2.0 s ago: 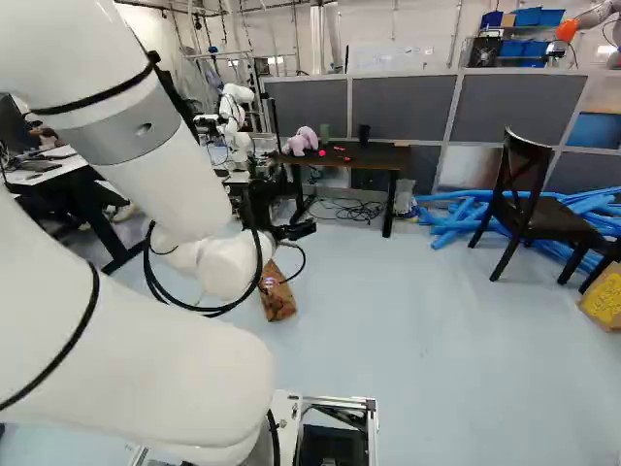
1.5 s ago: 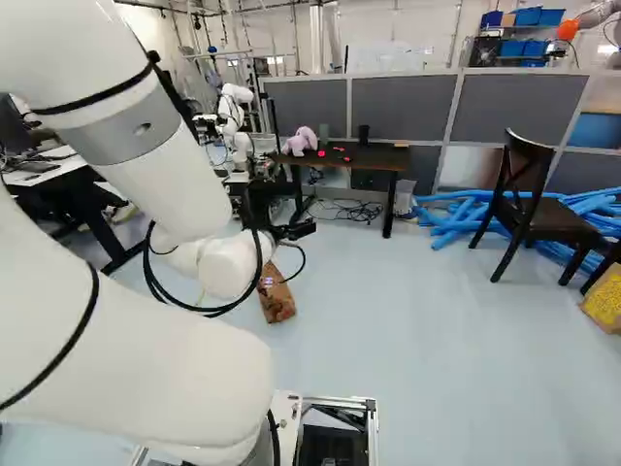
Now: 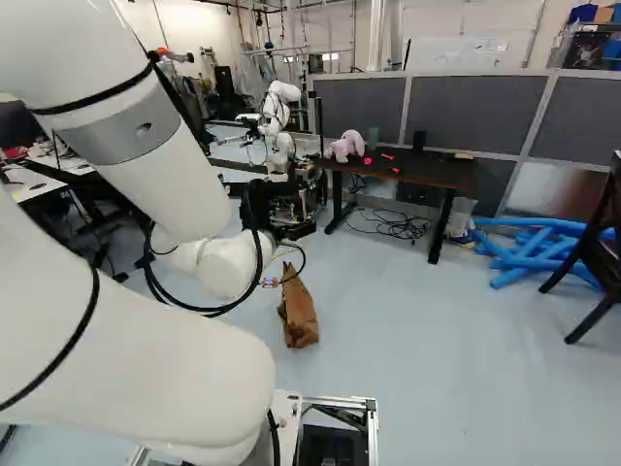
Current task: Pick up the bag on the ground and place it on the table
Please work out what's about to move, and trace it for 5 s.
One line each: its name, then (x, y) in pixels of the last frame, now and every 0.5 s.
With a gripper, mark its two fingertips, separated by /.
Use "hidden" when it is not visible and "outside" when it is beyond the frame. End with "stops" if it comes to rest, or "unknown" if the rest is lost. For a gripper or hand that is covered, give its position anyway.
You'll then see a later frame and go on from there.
brown paper bag: (298, 310) (306, 323) (314, 336) stops
black robot gripper: (243, 227)/(313, 224) (245, 225)/(315, 223) (246, 223)/(316, 221) (252, 223)/(317, 221) (258, 227)/(317, 227) (260, 235)/(315, 237) (262, 245)/(313, 248) (266, 253)/(313, 256) (270, 259)/(315, 262) (273, 269)/(315, 272) (276, 279)/(315, 282)

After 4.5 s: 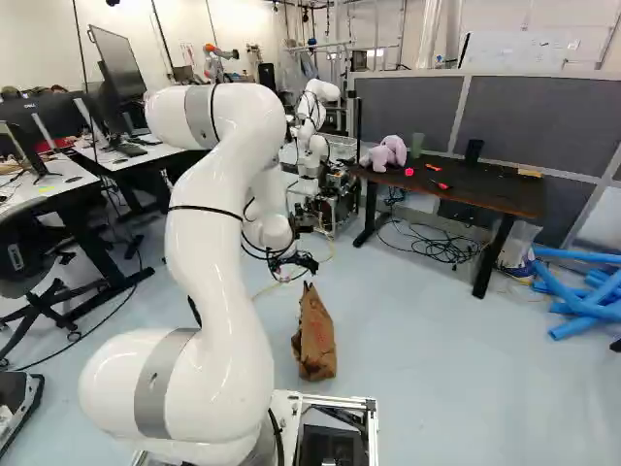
black robot gripper: (273, 269)/(315, 272) (276, 279)/(315, 282) (278, 287)/(317, 290) (280, 295)/(318, 297) (282, 304)/(319, 302) (285, 311)/(317, 306) (289, 316)/(314, 310) (293, 320)/(311, 315) (300, 317)/(306, 316) (300, 316)/(306, 316) (298, 312)/(304, 313)

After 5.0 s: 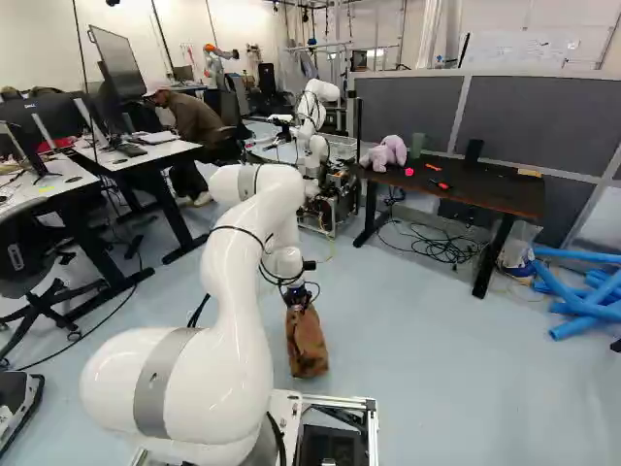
brown paper bag: (306, 337) (302, 333) (300, 330) (297, 327) (294, 325) (291, 324) (289, 321) (286, 318) (283, 316) (281, 313) (281, 307)
black robot gripper: (298, 312)/(304, 313) (296, 309)/(301, 311) (295, 304)/(299, 306) (293, 300)/(298, 302) (290, 297)/(295, 299) (287, 295)/(292, 297) (285, 293)/(290, 295) (283, 289)/(287, 291) (280, 286)/(285, 288) (278, 281)/(283, 283) (279, 275)/(284, 276)

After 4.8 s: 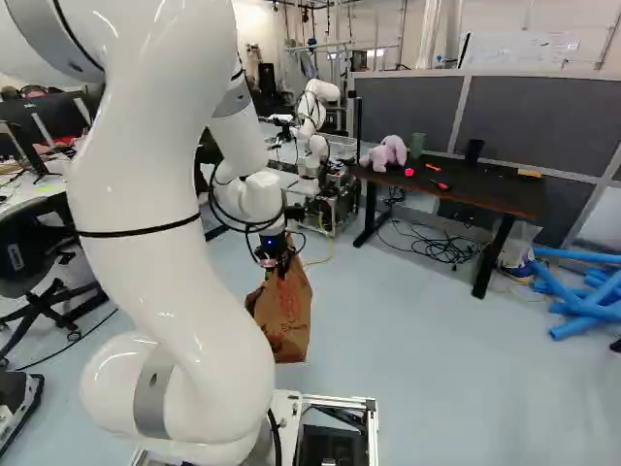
brown paper bag: (280, 310) (281, 303) (287, 294) (292, 285) (293, 285) (292, 282) (291, 274) (290, 264) (289, 253) (290, 240) (290, 234)
black robot gripper: (278, 278)/(283, 280) (279, 270)/(284, 272) (284, 259)/(289, 261) (289, 249)/(293, 250) (292, 244)/(296, 246) (291, 238)/(295, 241) (291, 228)/(295, 230) (292, 216)/(296, 219) (292, 203)/(296, 206) (293, 188)/(297, 191) (293, 182)/(297, 185)

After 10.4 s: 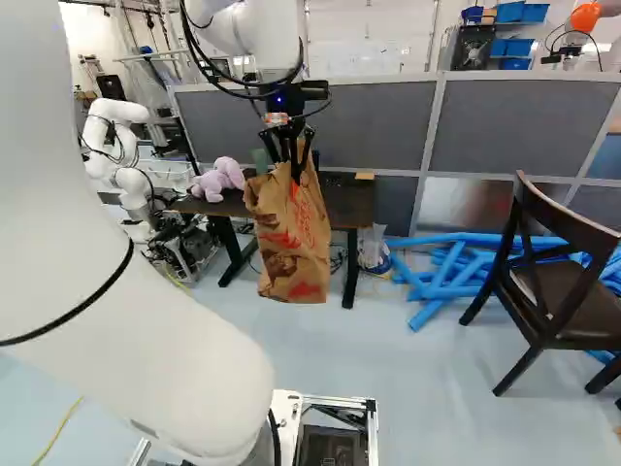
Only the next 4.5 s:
brown paper bag: (290, 233) (291, 233) (290, 233) (290, 233) (295, 229) (302, 223) (310, 216) (317, 209) (312, 202) (306, 197)
black robot gripper: (293, 182)/(297, 184) (293, 182)/(297, 184) (293, 182)/(297, 184) (293, 182)/(297, 184) (296, 179)/(301, 182) (301, 175)/(306, 177) (306, 169)/(312, 171) (309, 164)/(315, 165) (302, 159)/(308, 160) (295, 156)/(302, 156)

